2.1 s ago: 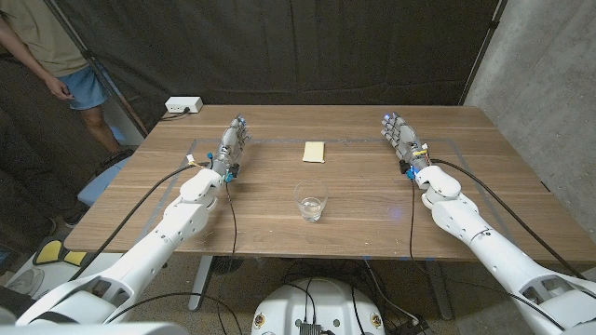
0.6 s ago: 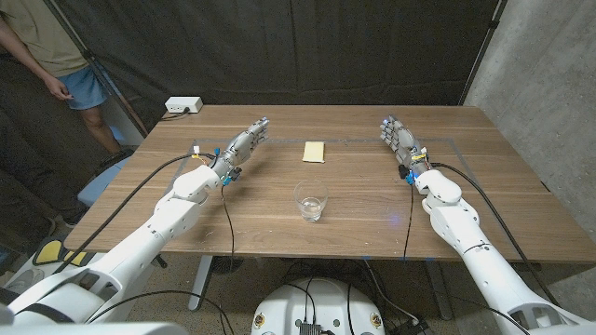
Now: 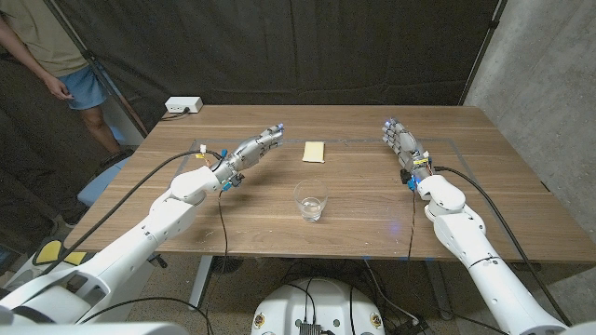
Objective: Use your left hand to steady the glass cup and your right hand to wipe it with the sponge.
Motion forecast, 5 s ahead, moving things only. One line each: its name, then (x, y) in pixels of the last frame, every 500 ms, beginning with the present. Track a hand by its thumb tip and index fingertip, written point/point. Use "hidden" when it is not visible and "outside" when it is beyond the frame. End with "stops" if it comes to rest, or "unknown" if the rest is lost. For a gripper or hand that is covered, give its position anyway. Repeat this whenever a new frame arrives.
clear glass cup: (311, 200) (311, 200) (311, 200) (311, 200) (311, 200) (311, 200) (311, 200) (311, 199) (310, 198) (307, 193) (302, 178)
left robot hand: (280, 134)/(281, 126) (292, 152)/(296, 137) (294, 169)/(303, 145) (296, 186)/(310, 154) (298, 201)/(316, 162) (303, 208)/(317, 165) (305, 212)/(319, 170) (303, 209)/(323, 174) (303, 205)/(320, 175) (303, 199)/(314, 171) (298, 182)/(306, 157)
right robot hand: (387, 125)/(392, 119) (385, 127)/(389, 121) (384, 128)/(388, 122) (383, 129)/(387, 123) (382, 130)/(386, 124) (382, 131)/(386, 125) (381, 131)/(385, 125) (379, 130)/(384, 124) (377, 129)/(381, 122) (373, 127)/(377, 122) (367, 127)/(369, 120)

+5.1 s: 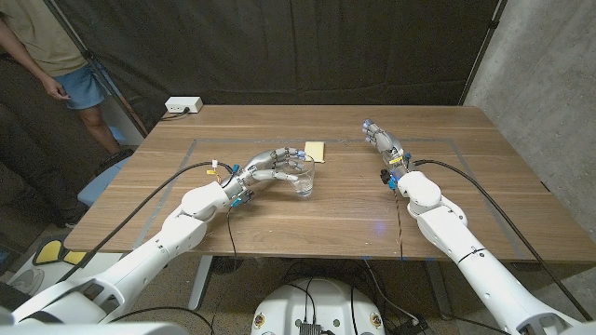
clear glass cup: (301, 175) (293, 154) (285, 145) (278, 142) stops
left robot hand: (297, 179)/(304, 154) (291, 158)/(295, 134) (284, 148)/(284, 124) (277, 145)/(276, 122) (273, 144)/(271, 122) stops
right robot hand: (366, 127)/(368, 120) (357, 126)/(351, 118) (342, 125)/(334, 120) (323, 127)/(323, 122) (310, 135)/(315, 126) (303, 145)/(306, 132) (302, 150)/(304, 136) (302, 154)/(303, 139) (304, 157)/(306, 142) (305, 158)/(309, 144) (309, 155)/(311, 144)
human hand: (65, 94)/(69, 99) (57, 92)/(61, 98) (54, 92)/(58, 98) (57, 91)/(60, 96) (61, 89)/(64, 93) (66, 85)/(68, 89) (81, 67)/(85, 73) outside outside outside outside

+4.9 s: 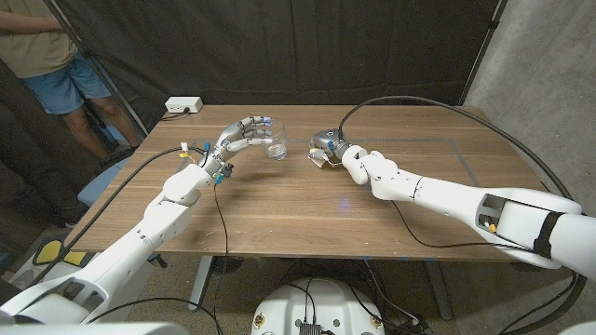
clear glass cup: (274, 140) (277, 140) (279, 140) (282, 139) (285, 137) (290, 137) (296, 137) (302, 139) (307, 141) (309, 141) (310, 137)
yellow sponge: (319, 156) (320, 154) (327, 143) (338, 140) (342, 142) (341, 142) (338, 142) (336, 140) (333, 135) stops
left robot hand: (273, 140)/(270, 120) (275, 140)/(273, 119) (277, 140)/(276, 119) (280, 139)/(279, 118) (283, 137)/(282, 117) (289, 137)/(287, 117) (295, 137)/(293, 117) (301, 139)/(300, 119) (306, 140)/(305, 121) (309, 140)/(307, 120) (310, 136)/(309, 117)
right robot hand: (309, 156)/(311, 145) (310, 151)/(312, 141) (319, 137)/(322, 130) (332, 129)/(336, 126) (336, 129)/(341, 128) (336, 129)/(341, 129) (336, 129)/(340, 129) (334, 127)/(337, 127) (332, 121)/(336, 122) stops

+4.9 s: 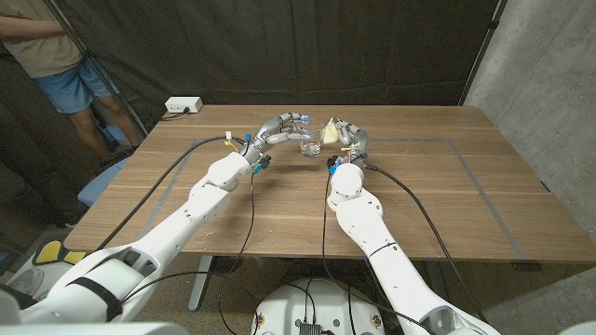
yellow sponge: (331, 132) (332, 132) (330, 138) (328, 144) (329, 142) (334, 130) (334, 126) (334, 128) (334, 132) (327, 145) (326, 149)
right robot hand: (332, 119)/(335, 120) (332, 119)/(335, 120) (332, 126)/(335, 127) (332, 133)/(335, 134) (333, 130)/(336, 132) (337, 116)/(339, 117) (337, 112)/(340, 113) (338, 114)/(341, 116) (339, 119)/(342, 121) (330, 132)/(333, 135) (330, 137)/(333, 139)

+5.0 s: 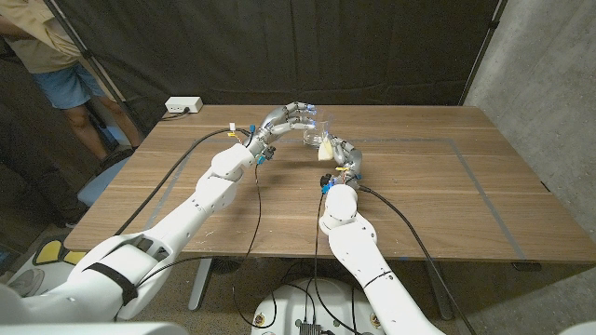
clear glass cup: (315, 128) (312, 132) (310, 135) (304, 136) (300, 140) (297, 145) (295, 152) (292, 159) (289, 159) (281, 158) (275, 158)
yellow sponge: (326, 149) (334, 140) (342, 132) (339, 124) (337, 126) (337, 133) (339, 140) (339, 144) (338, 146) (337, 154) (335, 164)
left robot hand: (314, 127)/(314, 107) (311, 130)/(311, 109) (308, 133)/(308, 112) (303, 136)/(303, 114) (300, 140)/(299, 117) (299, 146)/(297, 123) (297, 154)/(295, 131) (295, 161)/(290, 138) (289, 164)/(282, 141) (284, 159)/(274, 139) (279, 149)/(268, 131)
right robot hand: (330, 137)/(333, 139) (336, 127)/(340, 127) (343, 116)/(346, 116) (340, 113)/(343, 111) (335, 115)/(339, 112) (333, 124)/(336, 118) (334, 134)/(336, 126) (334, 139)/(335, 130) (333, 141)/(335, 134) (330, 150)/(333, 142) (325, 162)/(332, 153)

